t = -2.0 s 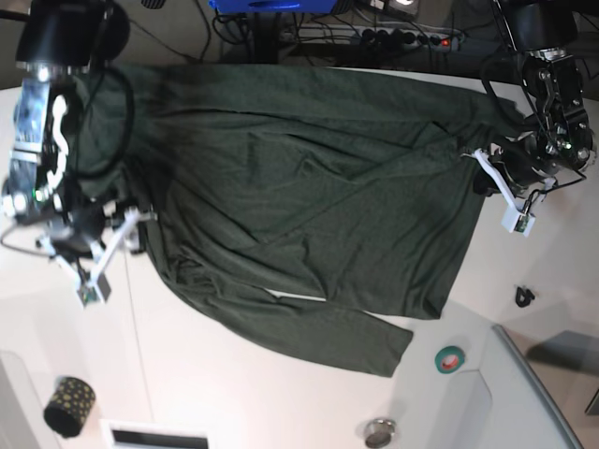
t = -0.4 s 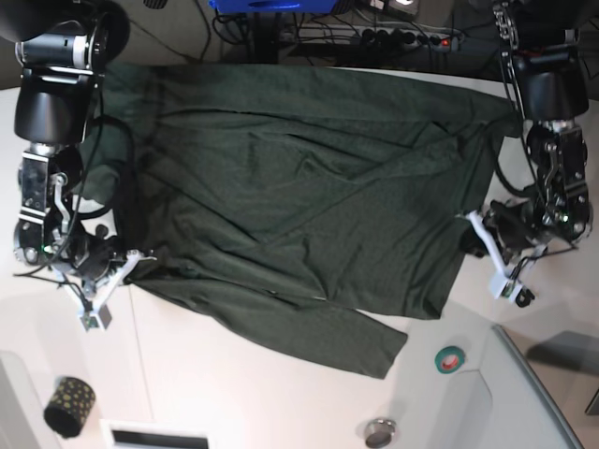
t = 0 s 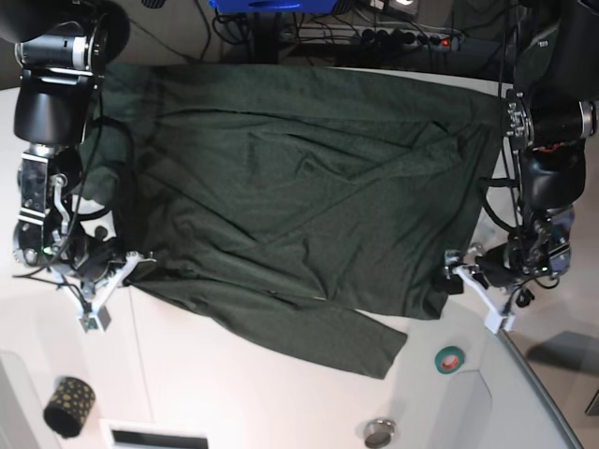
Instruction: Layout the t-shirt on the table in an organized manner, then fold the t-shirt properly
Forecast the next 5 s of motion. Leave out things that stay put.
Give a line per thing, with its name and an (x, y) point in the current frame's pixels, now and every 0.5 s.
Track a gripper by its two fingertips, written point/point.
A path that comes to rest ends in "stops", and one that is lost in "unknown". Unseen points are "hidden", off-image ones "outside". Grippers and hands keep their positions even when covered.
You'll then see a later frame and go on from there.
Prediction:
dark green long-sleeve t-shirt: (285, 191) (285, 191) (285, 186) (283, 177) (283, 174) (283, 174) (283, 174) (282, 175) (284, 191) (281, 200) (279, 207)
robot's left gripper: (472, 282)/(435, 283) (459, 267)/(427, 271) (459, 249)/(458, 249) (484, 211)/(482, 211) (537, 214)/(495, 221) (501, 236)/(462, 245) (486, 237)/(460, 245) (464, 240)/(463, 241) (489, 282)/(488, 282) (492, 293)/(490, 294) (498, 305)/(497, 305)
robot's right gripper: (136, 285)/(135, 285) (136, 284)/(136, 284) (139, 277)/(138, 277) (140, 275)/(140, 275) (141, 275)/(140, 275) (141, 275)/(140, 275) (141, 275)/(140, 275) (139, 276)/(139, 276) (122, 326)/(121, 326) (139, 345)/(138, 345) (139, 360)/(138, 361)

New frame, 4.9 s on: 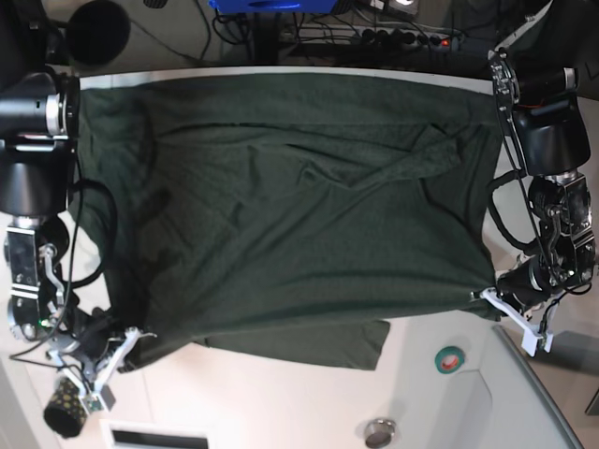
dark green long-sleeve t-shirt: (279, 209) (279, 201) (279, 195) (282, 182) (279, 172) (278, 169) (276, 167) stops
robot's left gripper: (494, 305)/(493, 306) (493, 282)/(491, 282) (486, 264)/(485, 264) (482, 227)/(480, 227) (477, 210)/(475, 210) (477, 196)/(475, 195) (475, 176)/(474, 175) (479, 174)/(477, 174) (479, 166)/(478, 165) (480, 165)/(479, 164) (481, 157)/(480, 156)
robot's right gripper: (139, 368)/(138, 368) (140, 339)/(139, 339) (142, 302)/(141, 302) (130, 258)/(129, 258) (122, 201)/(121, 202) (121, 177)/(121, 177) (123, 160)/(122, 160) (128, 140)/(127, 140) (132, 141)/(131, 141) (138, 126)/(137, 126) (133, 130)/(116, 133)

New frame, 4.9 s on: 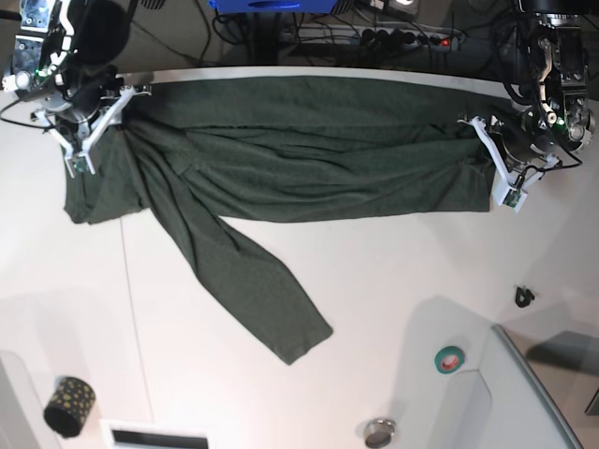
robot's left gripper: (481, 157)/(480, 156) (485, 152)/(484, 151) (483, 165)/(469, 154) (557, 177)/(521, 161) outside outside outside outside/(592, 104) outside/(592, 107) outside/(592, 107) outside/(588, 116)
robot's right gripper: (131, 131)/(116, 133) (139, 130)/(110, 135) (131, 170)/(99, 175) (178, 272)/(147, 282) (219, 273)/(193, 280) (221, 274)/(195, 279) (200, 281)/(174, 285) (206, 277)/(178, 281) (214, 275)/(182, 279) (199, 278)/(199, 278) (233, 237)/(232, 238)

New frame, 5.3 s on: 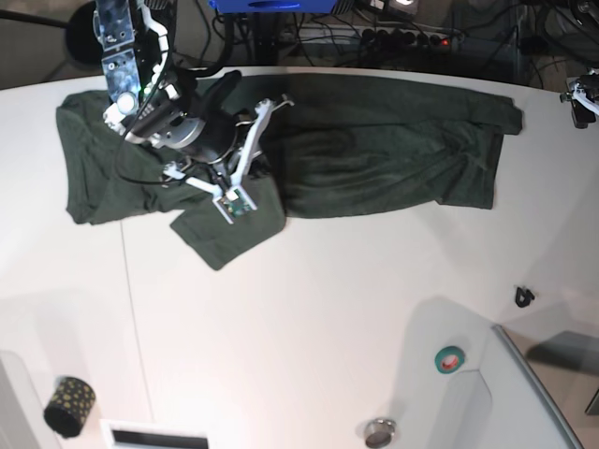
robot's left gripper: outside/(578, 121) outside/(578, 121) outside/(579, 117) outside/(579, 117) outside/(579, 117) outside outside outside outside/(567, 107) (557, 133)/(516, 130) (526, 125)/(490, 126)
robot's right gripper: (279, 172)/(279, 173) (318, 121)/(287, 141) (249, 244)/(220, 253) (238, 241)/(209, 248) (228, 241)/(200, 248) (222, 242)/(220, 242) (409, 170)/(408, 171) (430, 147)/(429, 148) (465, 123)/(438, 166) (316, 189)/(273, 212) (308, 150)/(267, 172)

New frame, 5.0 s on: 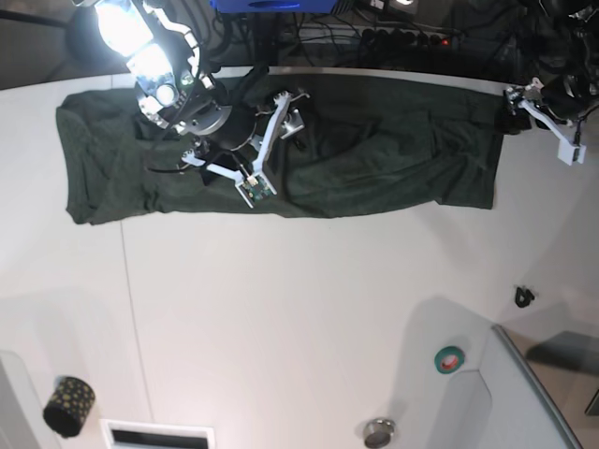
dark green long-sleeve t-shirt: (279, 146) (279, 146) (279, 146) (278, 146) (278, 146) (278, 146) (281, 145) (293, 142) (300, 140) (291, 140) (285, 140)
robot's left gripper: (534, 125)/(498, 127) (515, 132)/(480, 134) (520, 120)/(488, 126) (535, 130)/(504, 136) (505, 137)/(474, 142) (501, 144)/(471, 150) (491, 137)/(488, 138) (540, 148)/(537, 149) (441, 170)/(437, 169) (355, 147)/(351, 144) (330, 153)/(326, 150)
robot's right gripper: (308, 150)/(266, 173) (308, 147)/(267, 170) (306, 148)/(264, 171) (299, 137)/(259, 159) (300, 140)/(260, 162) (299, 144)/(259, 166) (297, 144)/(257, 166) (302, 152)/(261, 175) (261, 177)/(218, 193) (256, 183)/(213, 199) (256, 183)/(213, 199)

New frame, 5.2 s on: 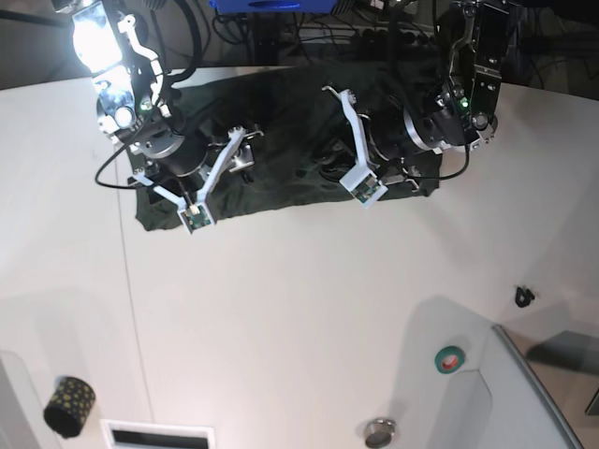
dark green long-sleeve t-shirt: (284, 140) (281, 140) (277, 140) (275, 140) (274, 140) (274, 140) (274, 140) (274, 140) (272, 142) (265, 147) (260, 151)
robot's left gripper: (320, 156)/(317, 153) (319, 153)/(315, 150) (279, 158)/(257, 128) (405, 175)/(373, 148) (542, 99)/(542, 99) (552, 84)/(552, 84) (548, 83)/(548, 83) (548, 83)/(547, 83) (548, 83)/(547, 83) (547, 83)/(547, 83) (537, 86)/(536, 86)
robot's right gripper: (256, 183)/(213, 199) (258, 191)/(214, 207) (259, 193)/(214, 210) (288, 180)/(244, 204) (364, 135)/(331, 169) (342, 163)/(307, 192) (334, 160)/(308, 180) (320, 163)/(315, 168) (309, 188)/(307, 190) (275, 222)/(256, 231) (315, 165)/(281, 193)

